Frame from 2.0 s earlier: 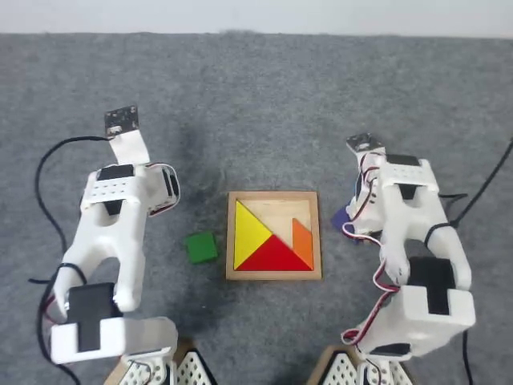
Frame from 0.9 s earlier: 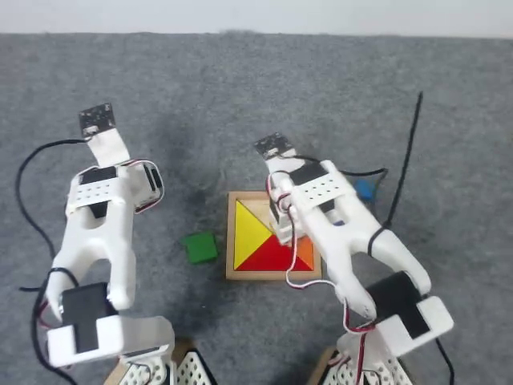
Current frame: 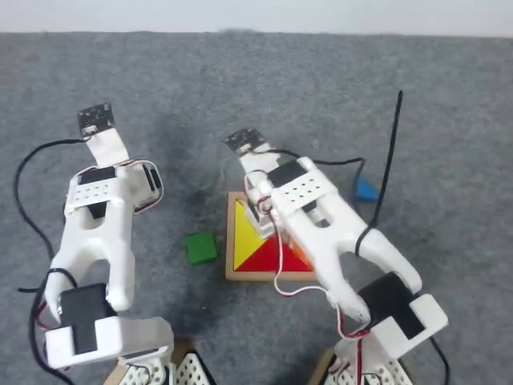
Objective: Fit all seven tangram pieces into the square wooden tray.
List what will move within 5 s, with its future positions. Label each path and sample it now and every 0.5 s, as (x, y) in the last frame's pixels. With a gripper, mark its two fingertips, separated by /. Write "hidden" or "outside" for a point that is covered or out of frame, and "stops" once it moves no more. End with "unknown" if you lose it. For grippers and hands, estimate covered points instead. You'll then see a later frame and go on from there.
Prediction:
small tan triangle: hidden (285, 232) (284, 226) (281, 221) (276, 217) (270, 213) stops
right gripper: (273, 233)/(286, 225) (278, 234)/(291, 225) (277, 229)/(289, 219) (274, 222)/(286, 212) (268, 214)/(280, 204) (262, 205)/(274, 196) (267, 218)/(277, 210) (275, 220)/(285, 212) (283, 210)/(293, 203) (279, 207)/(288, 200) (273, 214)/(283, 206)

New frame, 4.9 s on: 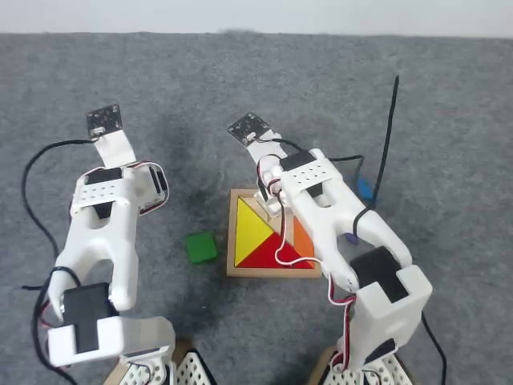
wooden square tray: (275, 233) (275, 233) (275, 235) (274, 237) (274, 239) (274, 239) (274, 239) (274, 239) (274, 239) (274, 239) (271, 244)
large red triangle: (274, 255) (274, 255) (274, 257) (274, 260) (273, 261) (273, 261) (273, 261) (273, 261) (273, 261) (273, 261) (268, 266)
orange parallelogram: (304, 241) (304, 241) (304, 244) (303, 247) (303, 249) (303, 249) (303, 249) (303, 249) (303, 249) (303, 249) (299, 255)
small tan triangle: (273, 212) (275, 215) (277, 219) (278, 223) (279, 225) (278, 222) (274, 217) (271, 213) (270, 212) (270, 211) (270, 218)
right gripper: (275, 213)/(285, 205) (267, 218)/(277, 210) (274, 219)/(283, 212) (280, 220)/(290, 213) (284, 222)/(294, 215) (279, 229)/(288, 222) (275, 230)/(284, 224) (273, 229)/(282, 223) (278, 215)/(288, 209) (281, 206)/(291, 201) (284, 220)/(293, 214)

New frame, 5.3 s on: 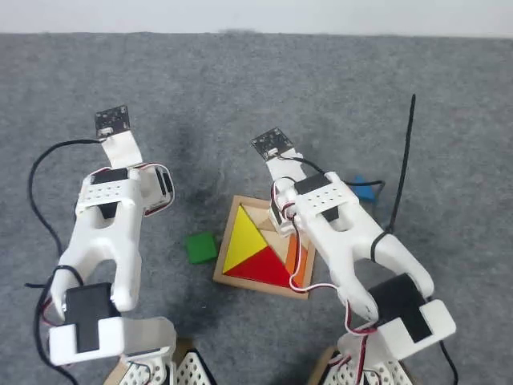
small tan triangle: (270, 224) (271, 223) (273, 223) (274, 224) (276, 230) (278, 238) (281, 245) hidden (284, 249) stops
left gripper: (139, 203)/(150, 201) (139, 203)/(150, 201) (139, 203)/(150, 201) (139, 203)/(150, 201) (139, 203)/(150, 201) (139, 203)/(150, 201) (139, 203)/(150, 201) (139, 203)/(150, 201) (133, 203)/(144, 201) (74, 210)/(85, 205) (2, 220)/(11, 213)
right gripper: (285, 230)/(295, 225) (286, 230)/(296, 224) (287, 229)/(297, 223) (284, 228)/(294, 221) (275, 225)/(285, 218) (275, 233)/(285, 226) (284, 256)/(294, 248) (301, 260)/(311, 254) (318, 243)/(328, 238) (256, 251)/(269, 243) (192, 267)/(210, 254)

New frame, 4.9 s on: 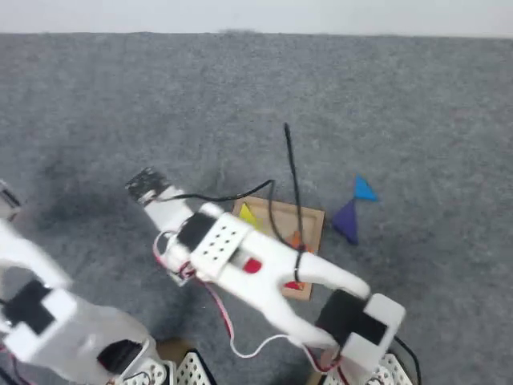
green square: hidden hidden hidden hidden (215, 223) hidden (280, 233) (277, 229) stops
left gripper: (2, 220)/(11, 213) outside outside outside (37, 203)/(47, 200) (104, 196)/(115, 193) (128, 208)/(139, 205) stops
right gripper: (192, 269)/(208, 257) (190, 258)/(214, 241) (192, 257)/(216, 241) (196, 250)/(219, 235) (204, 230)/(226, 216) (259, 220)/(282, 208) (269, 239)/(291, 226) (266, 236)/(289, 221) (263, 237)/(286, 221) (270, 222)/(290, 209) (280, 235)/(295, 226)

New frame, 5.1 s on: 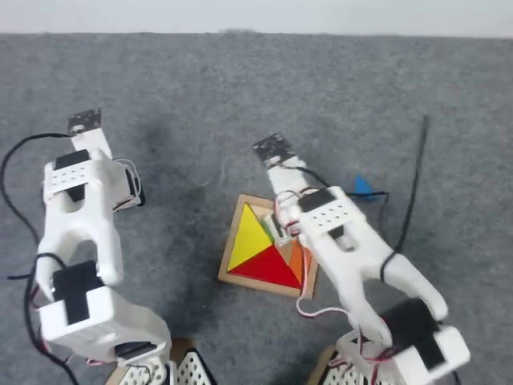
small blue triangle: (365, 190) (365, 190) hidden hidden (365, 190) (365, 190) (366, 190) (353, 186) hidden hidden hidden
left gripper: (131, 205)/(142, 203) (132, 207)/(143, 204) (137, 209)/(148, 206) (139, 209)/(151, 207) stops
right gripper: (282, 237)/(296, 229) (284, 234)/(297, 227) (318, 228)/(333, 223) (343, 216)/(361, 212) (350, 200)/(370, 195) (356, 193)/(374, 188) (359, 193)/(374, 188) (346, 189)/(360, 183) (295, 205)/(307, 197) (263, 219)/(272, 207) (256, 220)/(262, 206)

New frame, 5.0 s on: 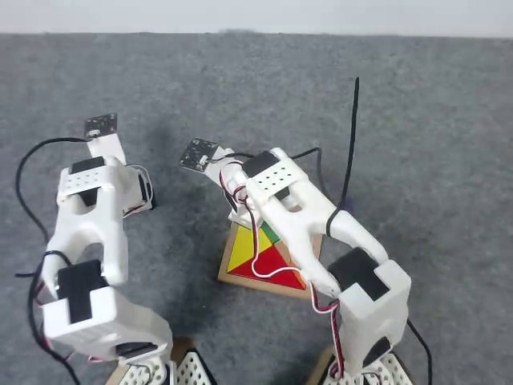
purple triangle: (347, 221) (347, 221) (347, 221) hidden (348, 220) (360, 216) (366, 212) (362, 209) (362, 204) (363, 211) (359, 226)
right gripper: (256, 220)/(262, 206) (258, 219)/(267, 206) (262, 217)/(273, 205) (297, 216)/(312, 208) (330, 217)/(349, 214) (346, 212)/(367, 212) (353, 209)/(375, 209) (349, 206)/(371, 206) (353, 201)/(373, 201) (359, 214)/(370, 206) (365, 236)/(363, 218)

